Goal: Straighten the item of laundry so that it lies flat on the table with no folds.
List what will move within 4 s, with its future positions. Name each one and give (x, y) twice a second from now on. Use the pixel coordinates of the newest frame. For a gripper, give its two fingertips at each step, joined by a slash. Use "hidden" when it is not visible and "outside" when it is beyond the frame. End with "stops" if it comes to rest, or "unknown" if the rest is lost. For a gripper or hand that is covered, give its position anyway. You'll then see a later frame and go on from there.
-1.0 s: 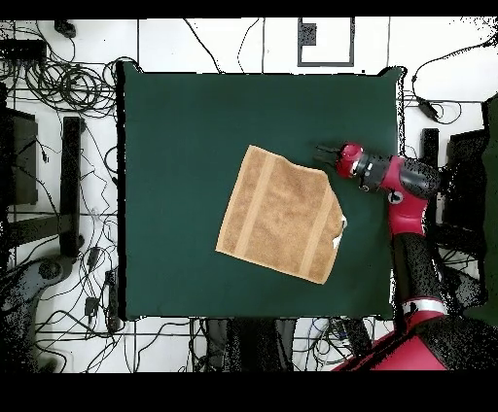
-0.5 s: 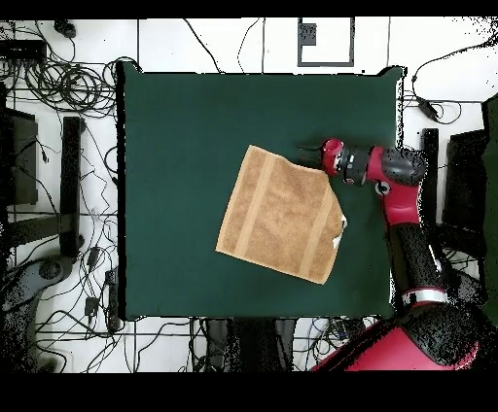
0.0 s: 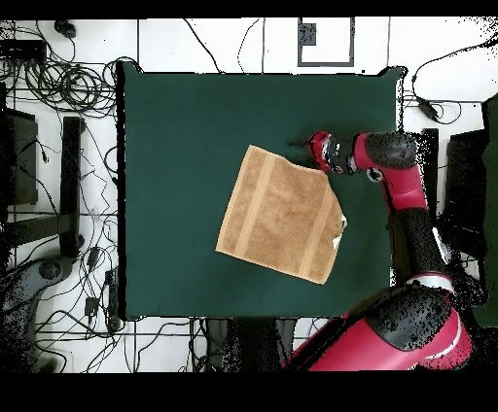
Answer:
tan striped towel: (281, 215) (281, 215) (279, 226) (280, 231) (283, 235) (288, 237) (292, 238) stops
gripper: (294, 145)/(298, 156) (293, 154)/(298, 167) (291, 182)/(294, 194) (302, 191)/(305, 204) (309, 203)/(314, 216) (327, 208)/(334, 220) (342, 218)/(351, 229) (357, 216)/(369, 225) (368, 205)/(382, 207)

